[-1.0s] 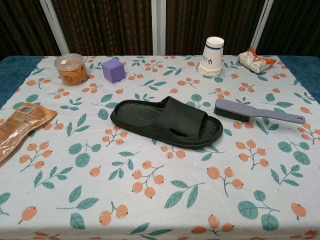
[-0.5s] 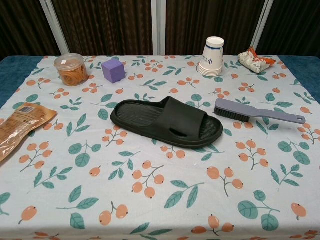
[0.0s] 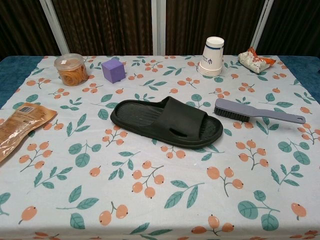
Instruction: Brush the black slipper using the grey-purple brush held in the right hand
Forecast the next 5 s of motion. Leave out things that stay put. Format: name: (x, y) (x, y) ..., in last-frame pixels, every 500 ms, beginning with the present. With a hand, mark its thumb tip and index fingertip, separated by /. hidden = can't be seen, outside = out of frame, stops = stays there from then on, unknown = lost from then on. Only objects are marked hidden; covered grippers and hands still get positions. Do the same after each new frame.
grey-purple brush: (257, 111) (257, 111) (256, 110) (257, 110) (257, 110) (258, 110) (258, 108) (259, 95) (261, 71) (254, 58) (240, 71)
left robot hand: outside outside outside outside outside outside outside outside outside (72, 109)/(106, 62) (108, 125)/(140, 88)
right robot hand: outside (286, 128)/(269, 82) (276, 118)/(260, 82) (275, 122)/(262, 101) (271, 126)/(264, 111) (267, 127)/(265, 115) (263, 123)/(265, 114) (263, 105)/(269, 108) (267, 80)/(274, 84) (260, 66)/(269, 69) (247, 77)/(255, 81)

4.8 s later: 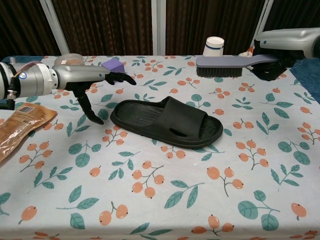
grey-purple brush: (246, 64) (231, 82) (216, 91) (214, 100) (214, 102) (219, 97) (222, 102) (227, 104) (246, 90) (247, 99) (243, 109)
left robot hand: (102, 123)/(135, 84) (118, 127)/(147, 93) (120, 126)/(146, 98) (121, 125)/(144, 100) (120, 125)/(143, 100) (120, 124)/(143, 99) (119, 124)/(142, 99) (119, 119)/(144, 90) (105, 99)/(130, 59) (62, 80)/(81, 29) (30, 82)/(46, 27)
right robot hand: (253, 71)/(261, 75) (239, 86)/(247, 91) (222, 96)/(230, 101) (219, 105)/(226, 109) (218, 107)/(226, 111) (222, 103)/(230, 108) (225, 109)/(233, 112) (231, 111)/(239, 114) (251, 98)/(259, 102) (260, 110)/(253, 95) (266, 124)/(238, 83)

